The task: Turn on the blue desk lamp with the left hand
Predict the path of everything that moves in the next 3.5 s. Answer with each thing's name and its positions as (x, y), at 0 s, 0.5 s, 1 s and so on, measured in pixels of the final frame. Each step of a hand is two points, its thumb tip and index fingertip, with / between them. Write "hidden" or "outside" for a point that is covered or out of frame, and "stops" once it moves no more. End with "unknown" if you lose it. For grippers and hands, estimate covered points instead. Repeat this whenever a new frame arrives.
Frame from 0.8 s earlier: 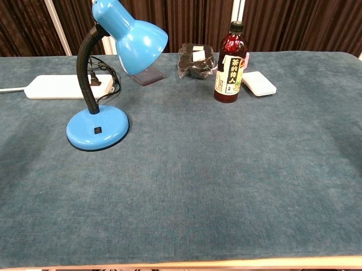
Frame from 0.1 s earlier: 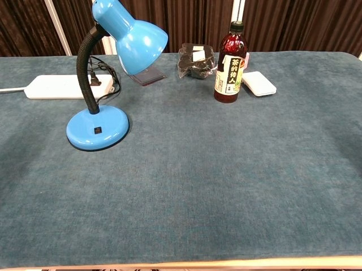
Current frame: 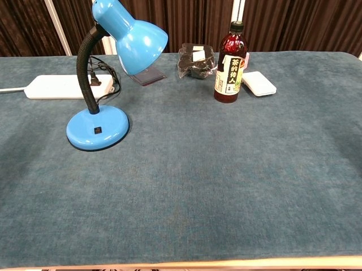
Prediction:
left robot hand: outside outside (16, 135)/(49, 105) (41, 143)/(71, 115) (64, 151)/(91, 125) (75, 155)/(101, 130) (74, 152)/(100, 127) (74, 158)/(100, 132)

